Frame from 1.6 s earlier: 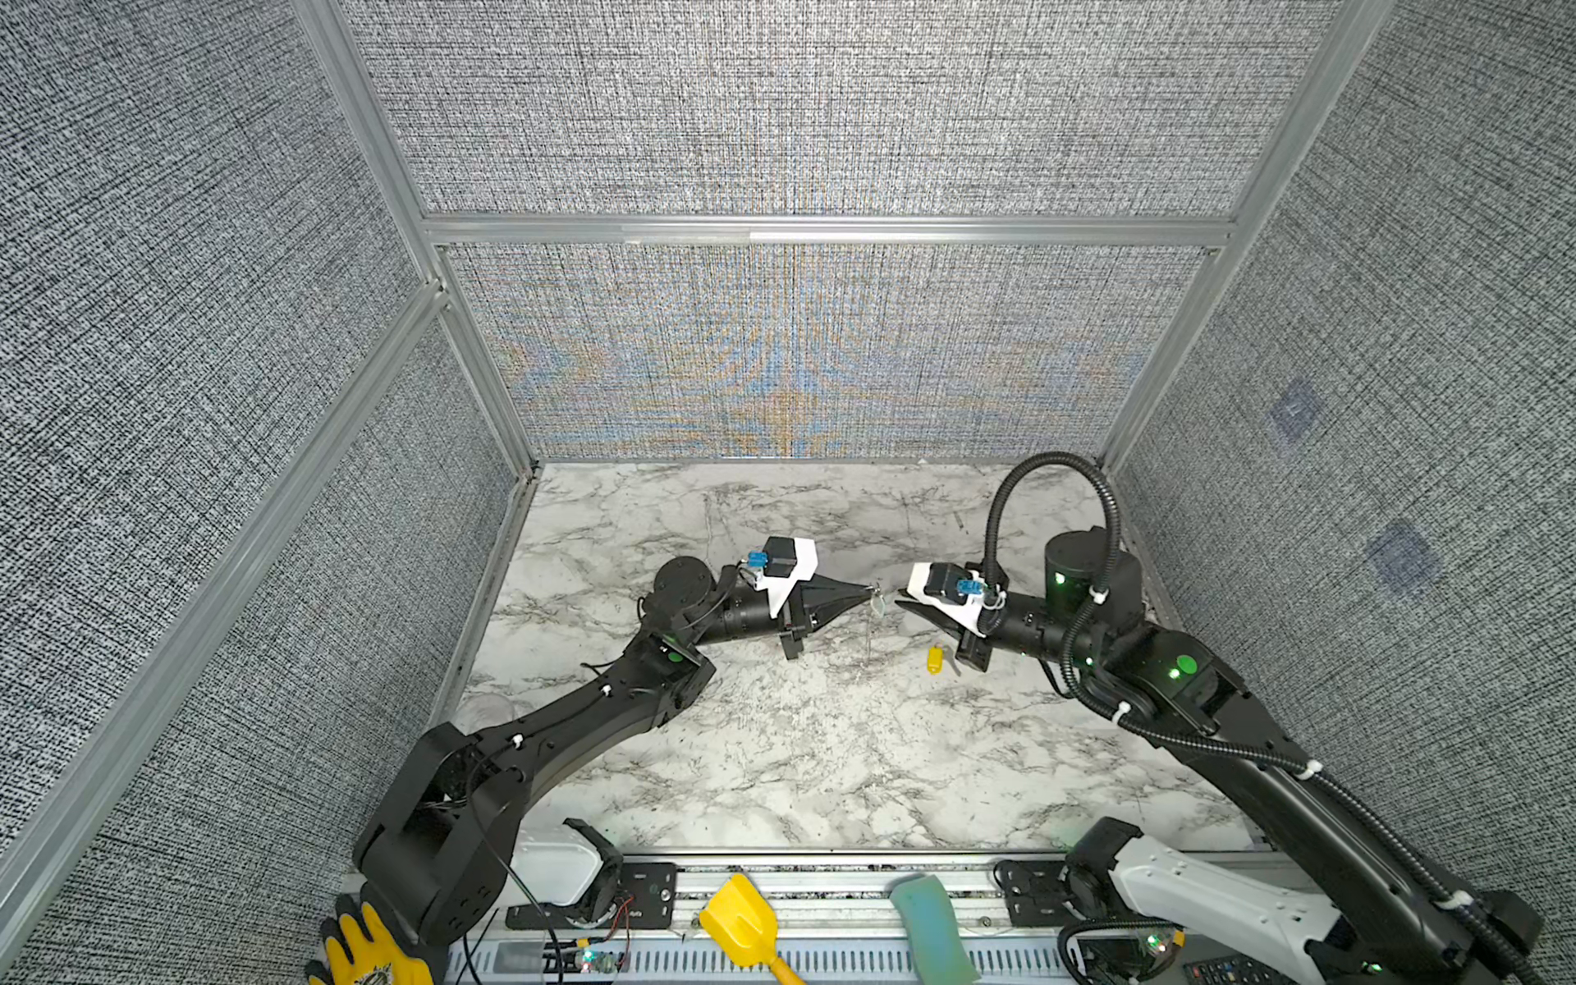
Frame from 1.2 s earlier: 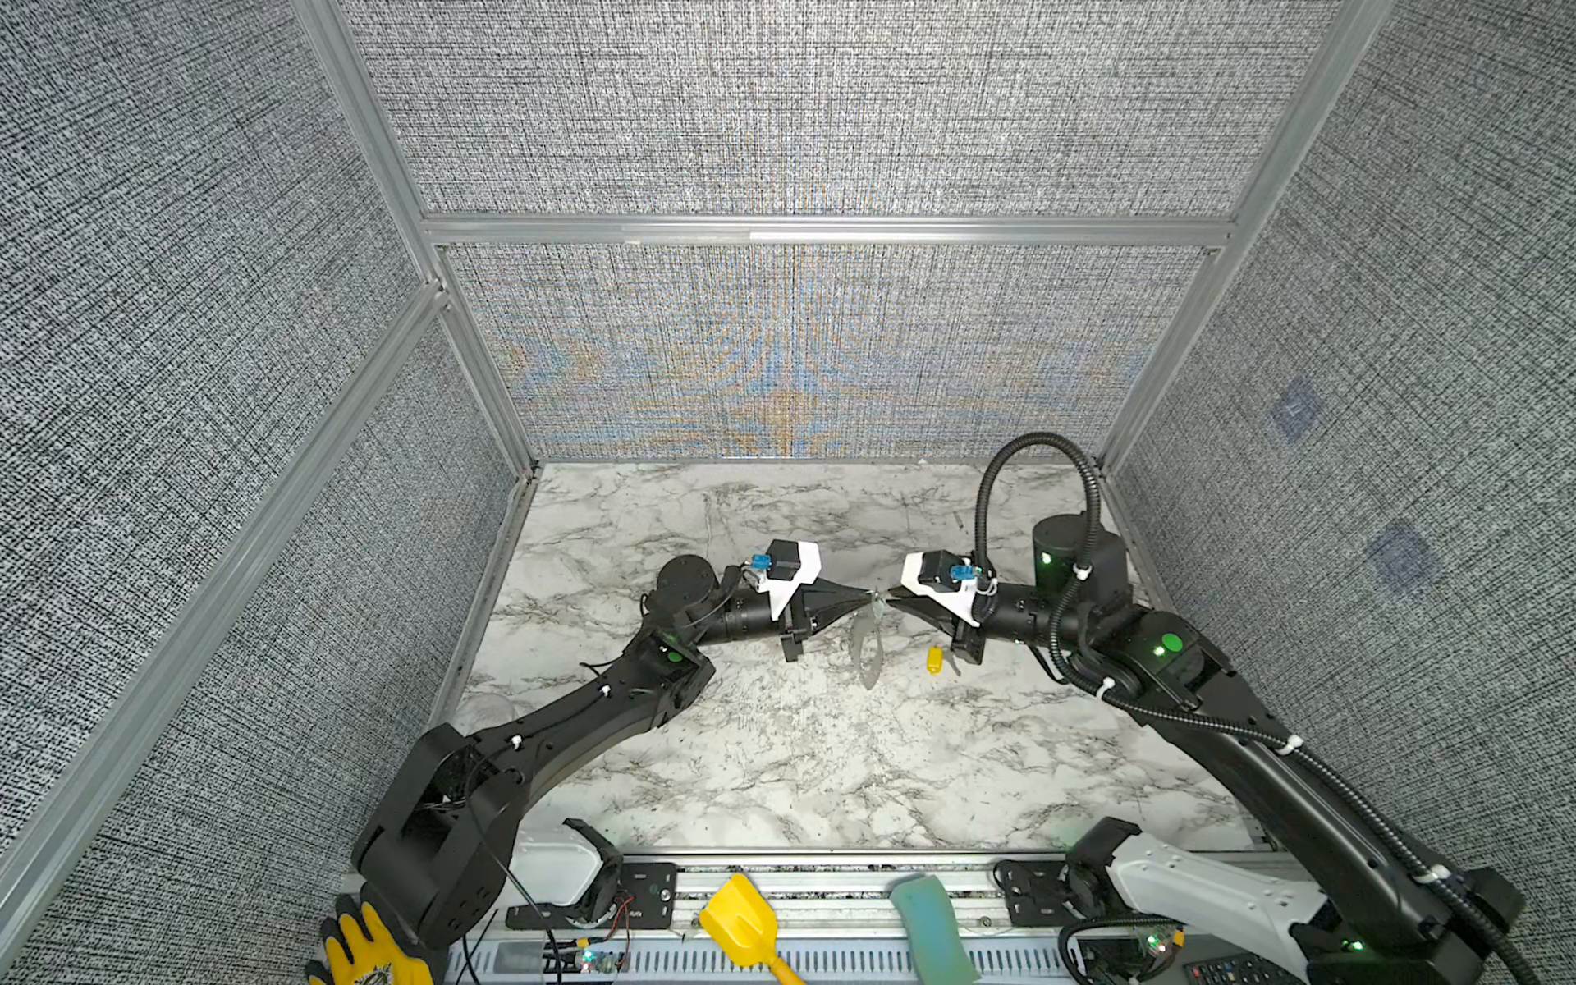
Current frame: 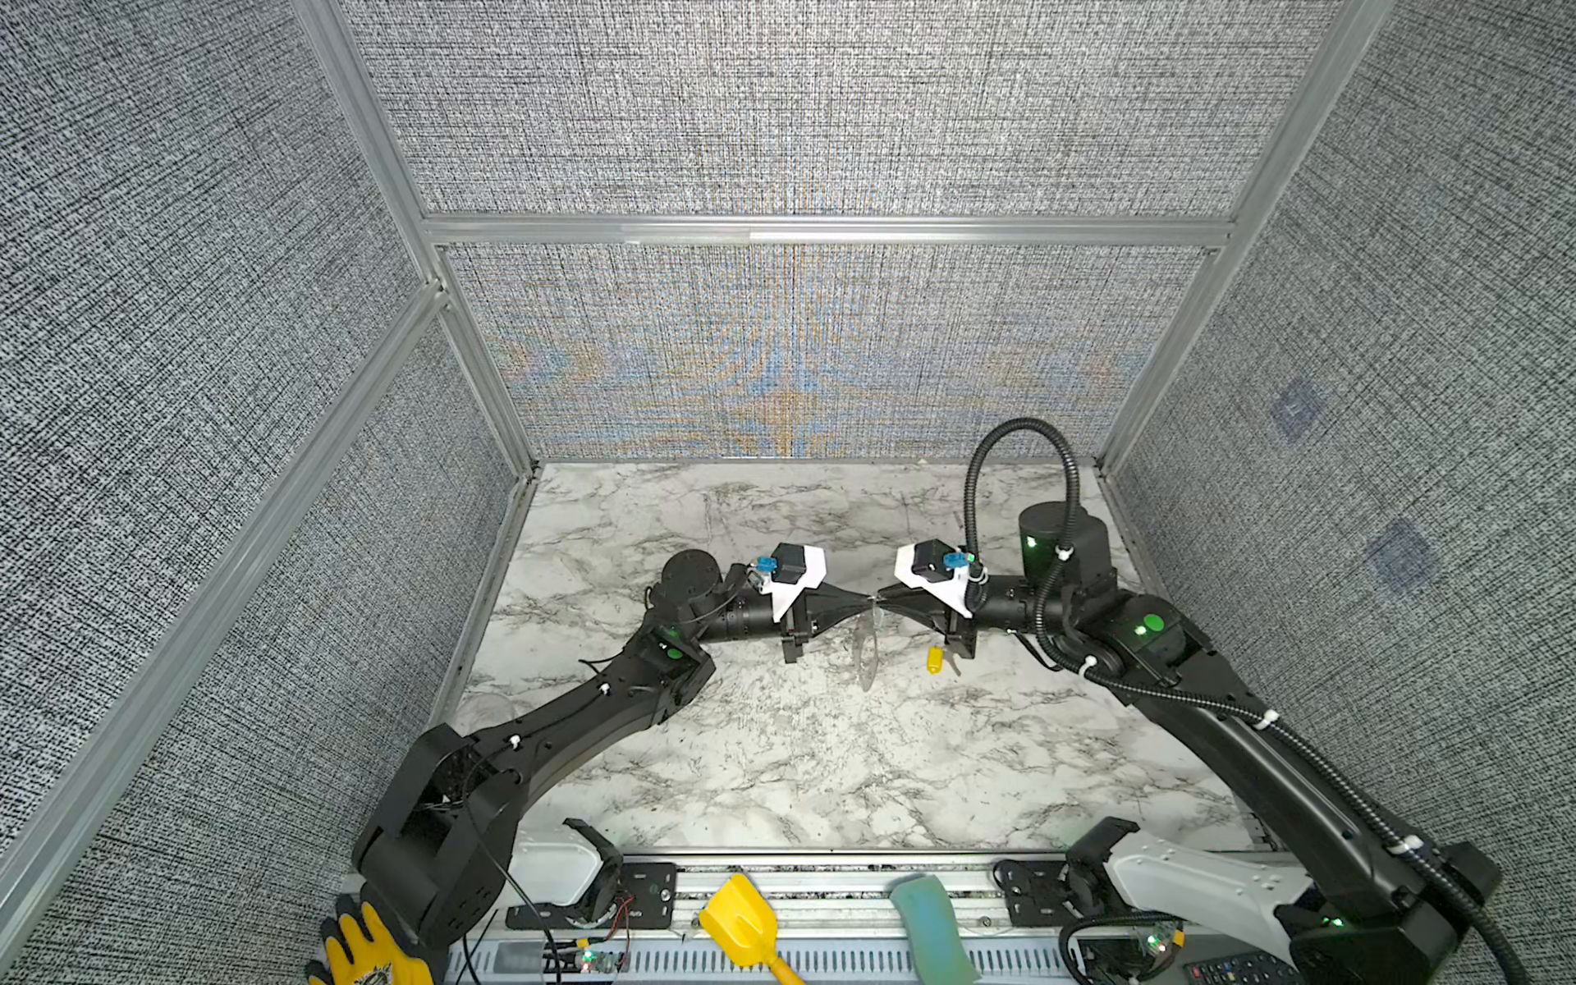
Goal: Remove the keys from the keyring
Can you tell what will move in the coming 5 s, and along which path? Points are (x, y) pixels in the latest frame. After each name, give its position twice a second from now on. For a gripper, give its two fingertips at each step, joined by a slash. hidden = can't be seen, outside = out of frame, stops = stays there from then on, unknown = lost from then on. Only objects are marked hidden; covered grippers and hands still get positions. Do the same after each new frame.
left gripper: (874, 601)/(874, 603) (874, 603)/(874, 608) (871, 586)/(874, 606) (879, 594)/(881, 616) (898, 609)/(900, 626) (906, 616)/(909, 628) (902, 614)/(903, 620) (890, 603)/(890, 608) (882, 592)/(882, 597) stops

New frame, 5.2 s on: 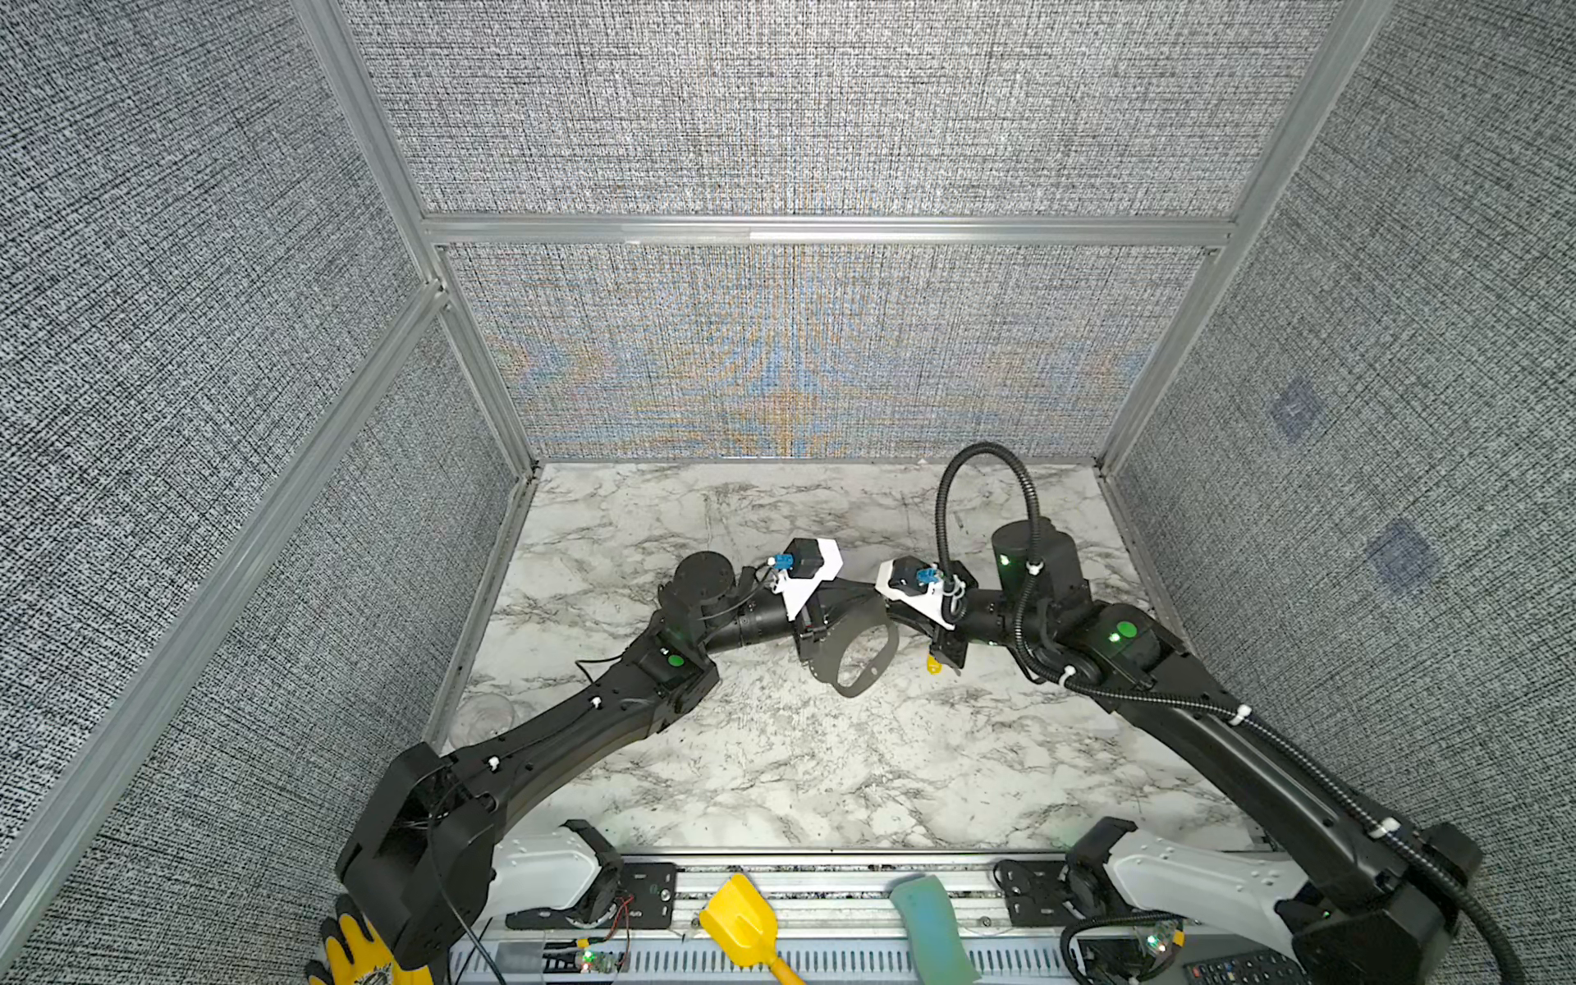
flat metal keyring plate: (852, 645) (860, 639) (869, 632) (866, 636) (866, 637) (873, 636) (880, 632) stops
small key with pale cap: (882, 593) (882, 593) (882, 592) (882, 597) (882, 599) (884, 601) (888, 618) stops
left gripper: (879, 586)/(879, 591) (877, 586)/(877, 591) (877, 587)/(877, 592) (877, 589)/(877, 593) (878, 589)/(878, 594) (879, 591)/(879, 596) (873, 569)/(879, 587) (876, 567)/(888, 595) (888, 588)/(902, 618) (905, 609)/(913, 627) (907, 613)/(910, 623)

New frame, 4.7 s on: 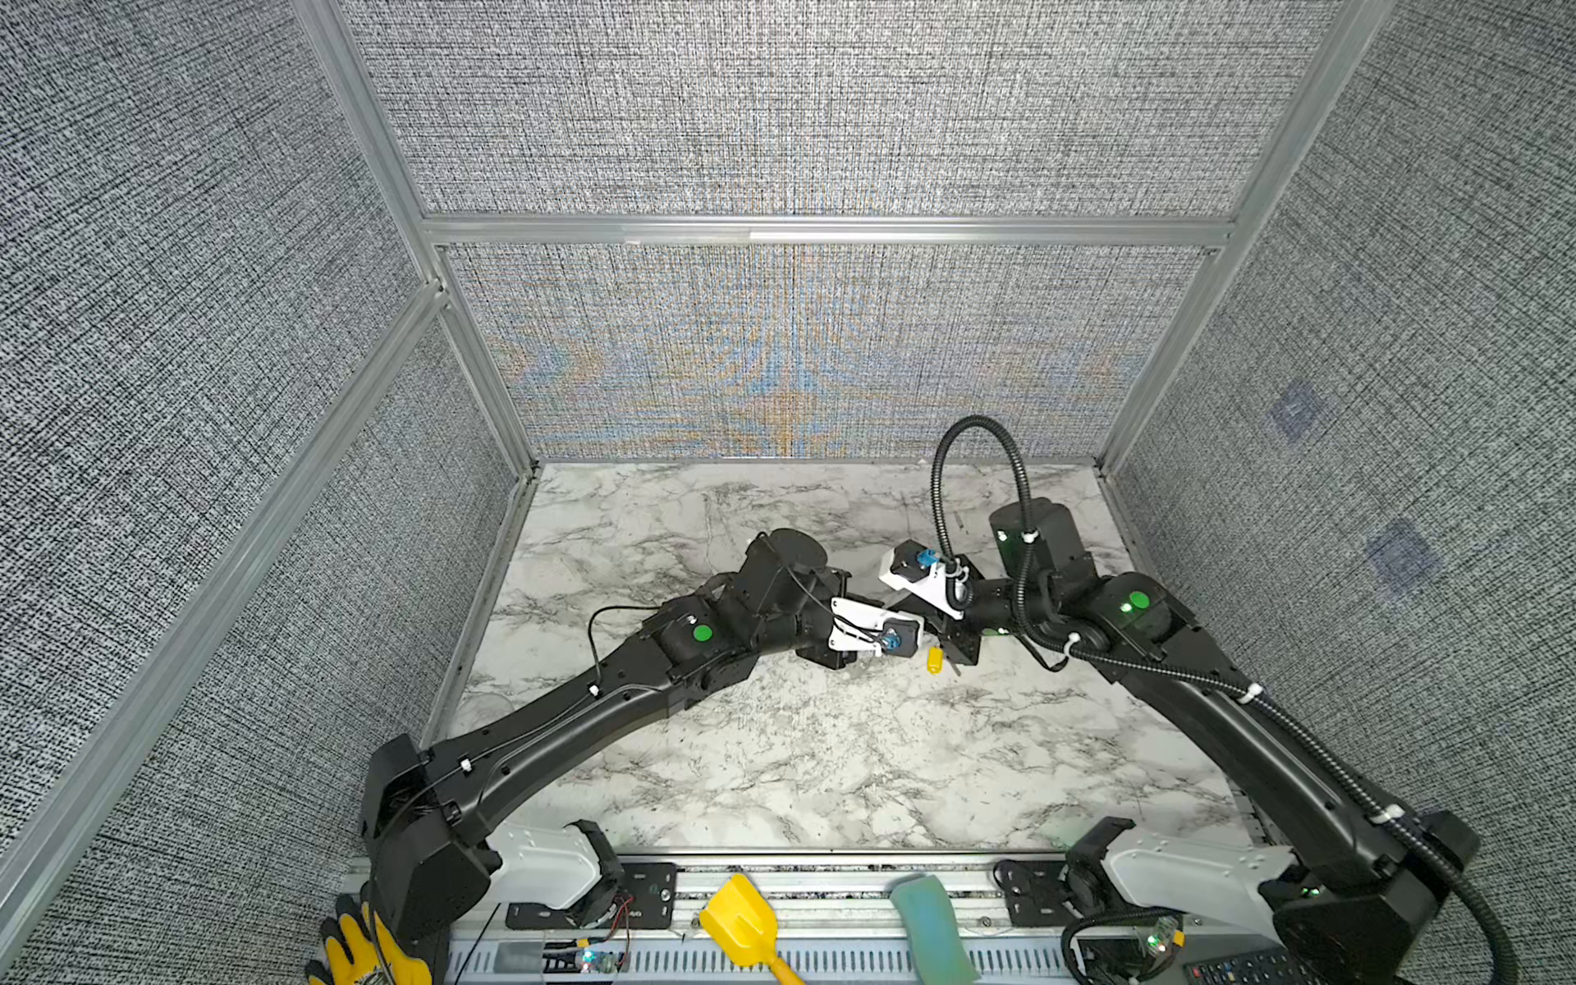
left gripper: (911, 618)/(916, 630) (904, 610)/(906, 618) (898, 601)/(898, 606) (892, 592)/(892, 597) (885, 584)/(885, 589) (877, 576)/(877, 581) (878, 578)/(878, 583) stops
right gripper: (886, 606)/(886, 613) (902, 598)/(895, 617) (913, 590)/(900, 619) (908, 583)/(894, 611) (905, 581)/(893, 601) (901, 579)/(891, 591) (900, 578)/(892, 592) (900, 577)/(893, 593) (899, 576)/(894, 593) (891, 585)/(886, 601) (886, 589)/(885, 598)

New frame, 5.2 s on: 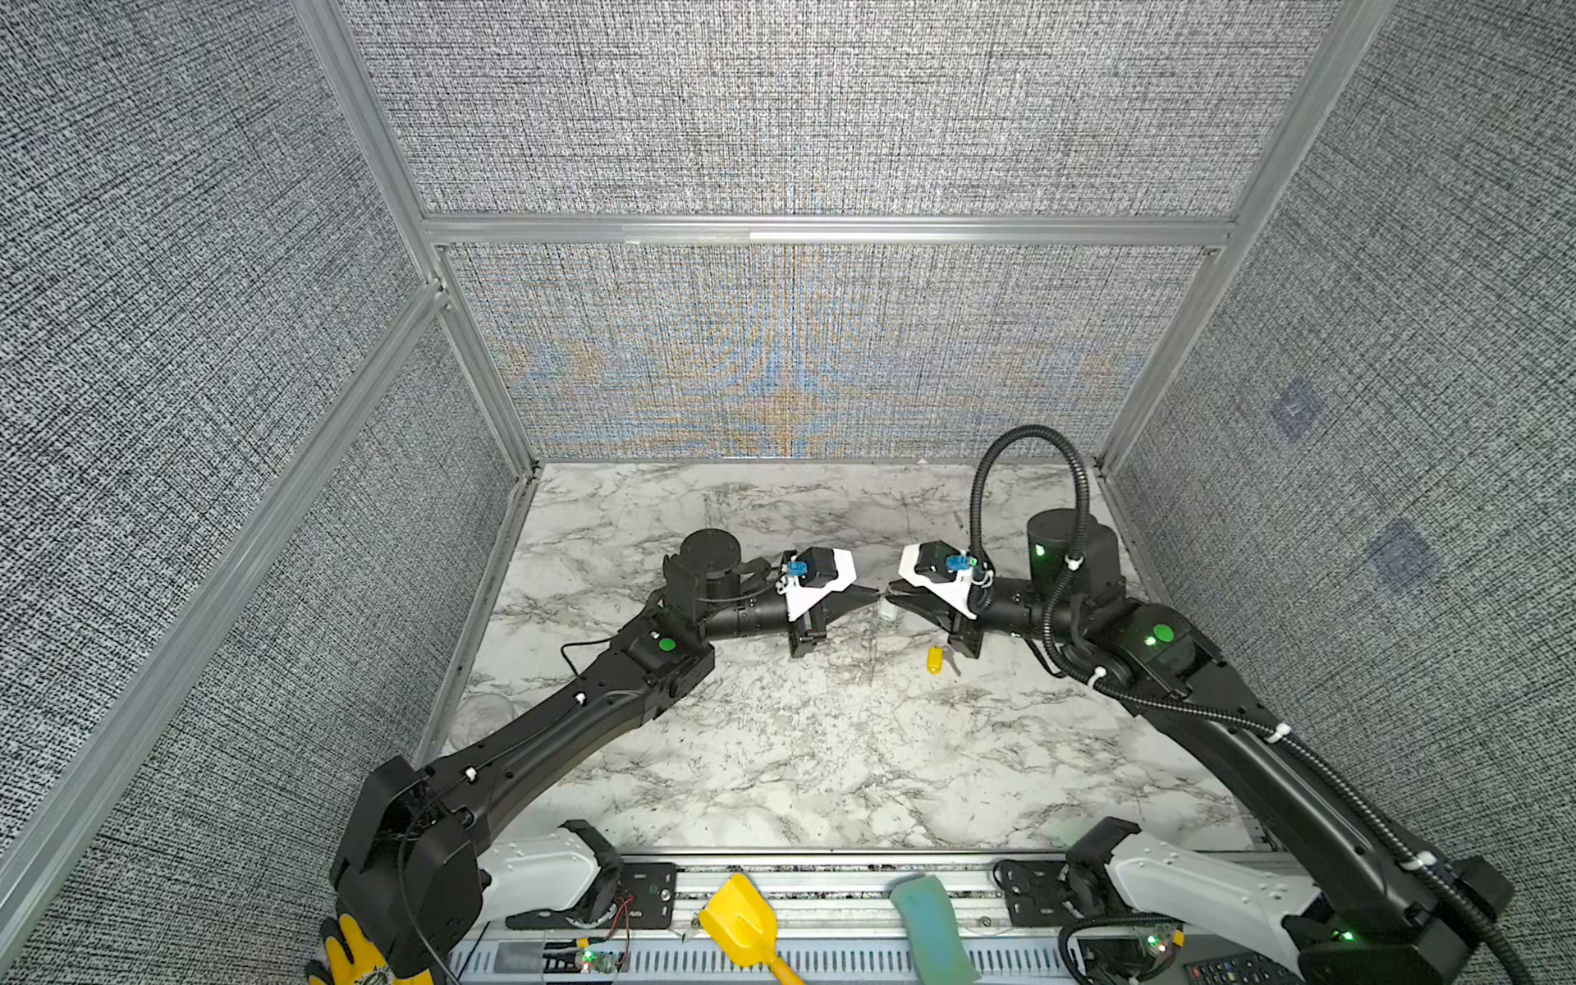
left gripper: (879, 591)/(879, 596) (879, 593)/(879, 598) (881, 592)/(881, 597) (882, 590)/(886, 601) (883, 589)/(893, 611) (886, 590)/(901, 619) (899, 596)/(914, 623) (916, 618)/(918, 628) (904, 611)/(904, 616) (891, 591)/(891, 596) (881, 584)/(881, 589)
right gripper: (884, 591)/(884, 596) (882, 593)/(882, 598) (882, 593)/(882, 598) (883, 595)/(883, 600) (887, 597)/(887, 602) (889, 599)/(889, 604) (889, 601)/(889, 606) (889, 603)/(889, 611) (899, 598)/(901, 625) (903, 588)/(893, 621) (898, 582)/(885, 608)

